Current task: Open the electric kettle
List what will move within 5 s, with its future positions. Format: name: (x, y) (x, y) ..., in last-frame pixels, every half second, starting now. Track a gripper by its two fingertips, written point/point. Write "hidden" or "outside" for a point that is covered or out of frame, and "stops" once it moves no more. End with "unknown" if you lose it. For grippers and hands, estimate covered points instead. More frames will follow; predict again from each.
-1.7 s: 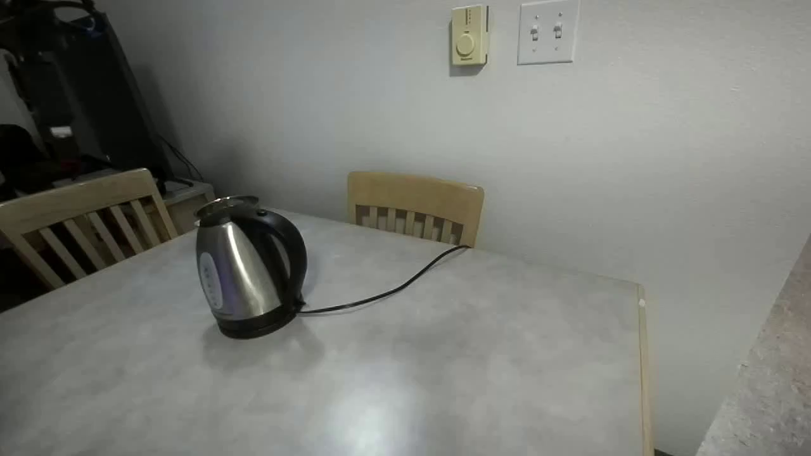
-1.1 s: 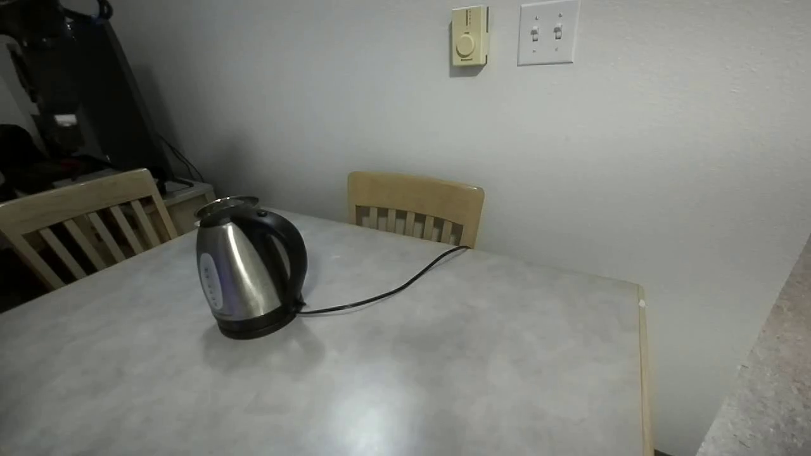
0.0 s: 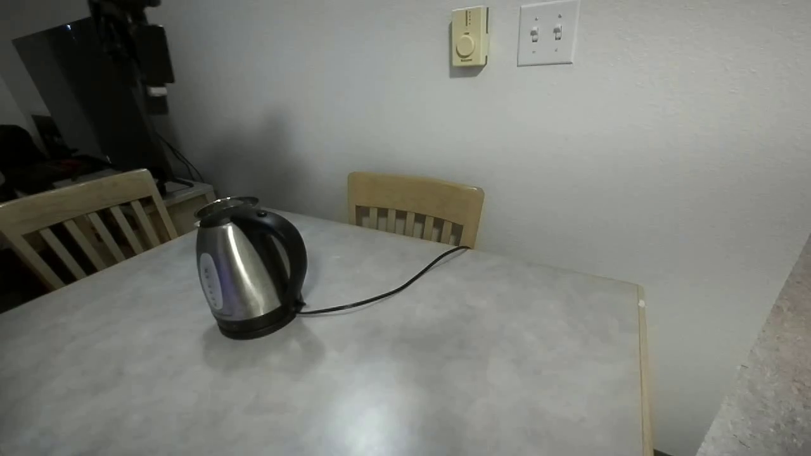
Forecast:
gripper: (160, 112)/(130, 88) (248, 143)/(223, 120) (268, 166)/(254, 148) (278, 171)/(277, 166) (264, 177)/(264, 176) (245, 188)/(245, 188) (254, 203)/(254, 203) (257, 213)/(257, 213) (257, 211)/(257, 211) (246, 216)/(246, 216) (245, 203)/(245, 203)

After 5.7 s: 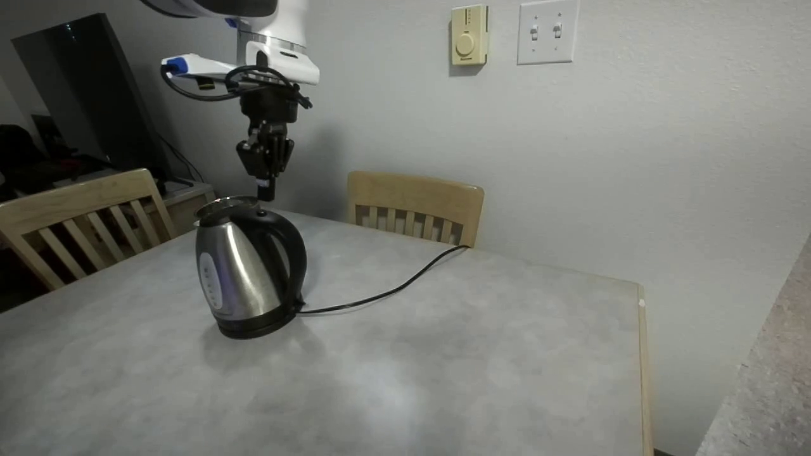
gripper: (267, 201)/(267, 201) (270, 213)/(271, 213) (271, 208)/(272, 208) (268, 207)/(268, 207) (266, 207)/(266, 207) (259, 212)/(259, 212) (256, 214)/(256, 213) stops

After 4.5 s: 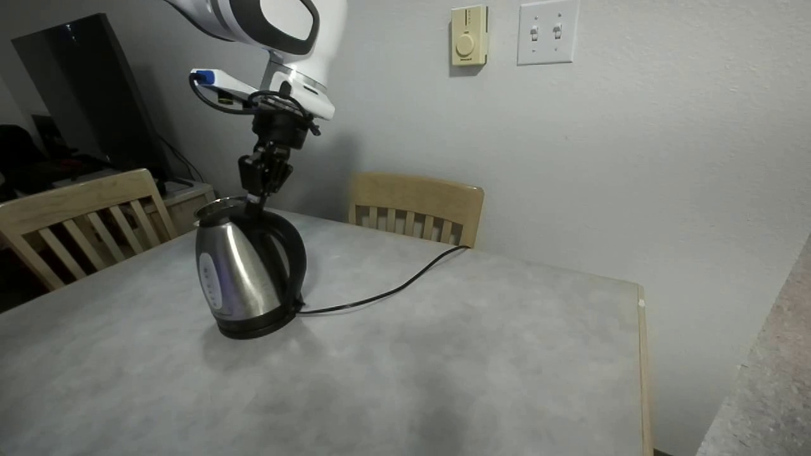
gripper: (253, 218)/(253, 218) (253, 217)/(253, 217) (256, 209)/(256, 209) (260, 202)/(261, 202) (262, 211)/(262, 211) (261, 212)/(261, 212) (257, 216)/(257, 216) (257, 216)/(257, 216) (255, 207)/(255, 207) (237, 168)/(238, 168) (221, 160)/(221, 160)

